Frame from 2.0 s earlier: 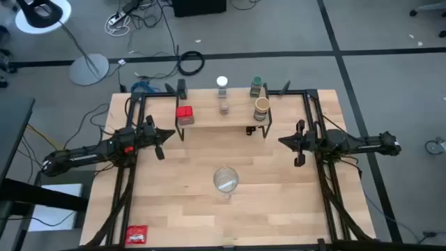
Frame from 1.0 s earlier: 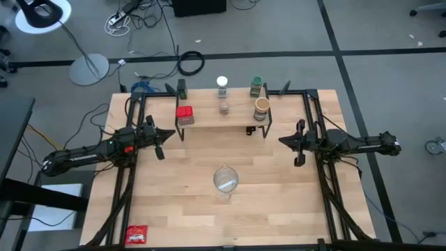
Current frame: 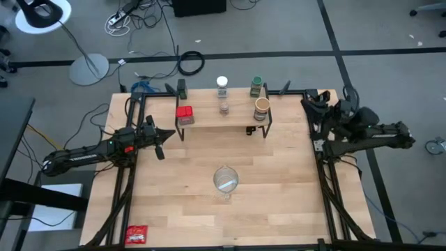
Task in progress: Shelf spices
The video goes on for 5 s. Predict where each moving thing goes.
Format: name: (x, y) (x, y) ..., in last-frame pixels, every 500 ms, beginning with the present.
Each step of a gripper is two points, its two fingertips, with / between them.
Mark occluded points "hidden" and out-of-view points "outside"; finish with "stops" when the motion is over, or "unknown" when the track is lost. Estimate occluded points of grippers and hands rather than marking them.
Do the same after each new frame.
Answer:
tan-lidded spice jar: (261, 109) (261, 109) (261, 109) (261, 109) (261, 109) (261, 109) (261, 109) (261, 109) (263, 123) (260, 156) (263, 155)
robot's right gripper: (300, 101)/(300, 100) (272, 95)/(273, 95) (259, 100)/(259, 100) (260, 103)/(262, 98) (260, 108)/(265, 89) (257, 112)/(263, 95) (256, 114)/(261, 100) (257, 114)/(260, 103) (262, 130)/(264, 116) (258, 161)/(260, 148) (259, 159)/(263, 148)

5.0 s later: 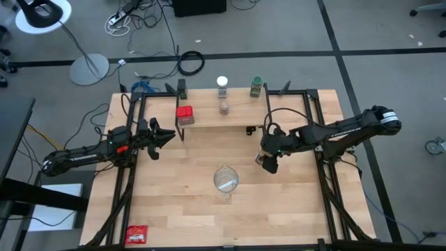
green-capped spice jar: (256, 86) (256, 86) (256, 86) (256, 86) (256, 86) (256, 86) (256, 86) (256, 86) (256, 86) (254, 99) (246, 131)
robot's right gripper: (259, 159)/(263, 148) (259, 161)/(263, 150) (257, 162)/(261, 151) (256, 162)/(260, 149) (245, 150)/(247, 133) (251, 105)/(256, 89) (255, 83)/(261, 69) (251, 88)/(256, 75) (251, 91)/(253, 83) (255, 94)/(256, 85) (242, 138)/(241, 128)

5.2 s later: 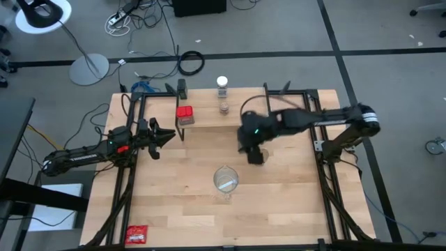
green-capped spice jar: (243, 144) hidden (243, 160) stops
robot's right gripper: (239, 150)/(238, 140) (239, 155)/(240, 147) (239, 161)/(240, 153) (239, 162)/(240, 154) (236, 164)/(237, 151) (229, 152)/(229, 138) (225, 113)/(229, 100) (223, 110)/(227, 98) (221, 111)/(225, 99) (220, 110)/(222, 102) (214, 113)/(216, 106)

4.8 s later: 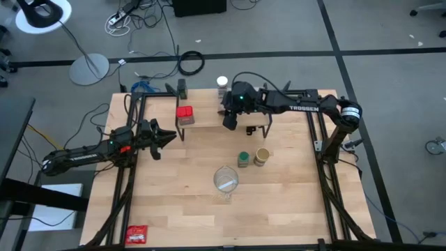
small clear jar of pink spice: (222, 109) (211, 120) (207, 135) (193, 151) (185, 165) (185, 165) (185, 165) hidden (192, 181) stops
robot's left gripper: (176, 133)/(177, 136) (176, 132)/(176, 135) (171, 127)/(171, 130) (175, 123)/(175, 126) (179, 124)/(179, 127) (179, 123)/(179, 127) (179, 123)/(179, 127) (179, 123)/(179, 127) (179, 123)/(179, 127) (184, 133)/(184, 137) (192, 148)/(190, 159)
robot's right gripper: (218, 112)/(220, 105) (205, 124)/(206, 115) (201, 140)/(201, 131) (188, 156)/(187, 148) (180, 168)/(179, 161) (180, 168)/(180, 161) (180, 168)/(180, 160) (180, 170)/(180, 158) (179, 170)/(178, 156) (183, 159)/(182, 144) (218, 118)/(221, 102)

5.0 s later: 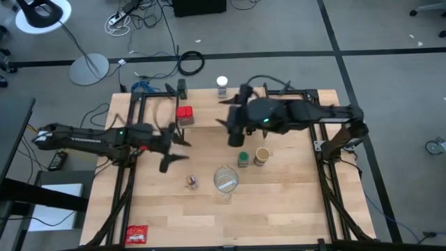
small clear jar of pink spice: (192, 182) (192, 182) hidden hidden hidden hidden (188, 160) stops
robot's left gripper: (192, 148)/(190, 159) (197, 169)/(191, 180) (198, 177)/(191, 186) (196, 178)/(188, 186) (195, 176)/(191, 182) (200, 164)/(200, 172) (194, 155)/(196, 162) (187, 154)/(189, 161) (186, 152)/(190, 158) (187, 153)/(192, 163) (189, 149)/(194, 159)
robot's right gripper: (218, 118)/(221, 102) (230, 114)/(233, 99) (230, 114)/(233, 99) (229, 115)/(233, 100) stops

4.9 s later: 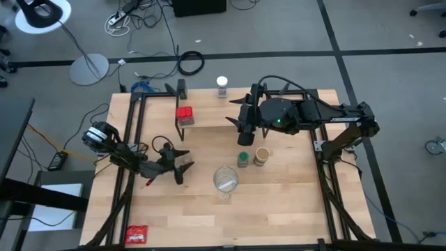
robot's left gripper: (190, 151)/(195, 162) (183, 138)/(188, 149) (194, 133)/(200, 147) (179, 104)/(188, 119) (170, 98)/(178, 111) (174, 102)/(181, 116) (179, 106)/(186, 120) (180, 91)/(189, 104) (173, 81)/(185, 89) (185, 88)/(194, 100) (179, 102)/(183, 117)
robot's right gripper: (227, 117)/(230, 102) (226, 116)/(229, 101) (224, 117)/(227, 102) (225, 117)/(227, 103) (226, 107)/(230, 92) stops

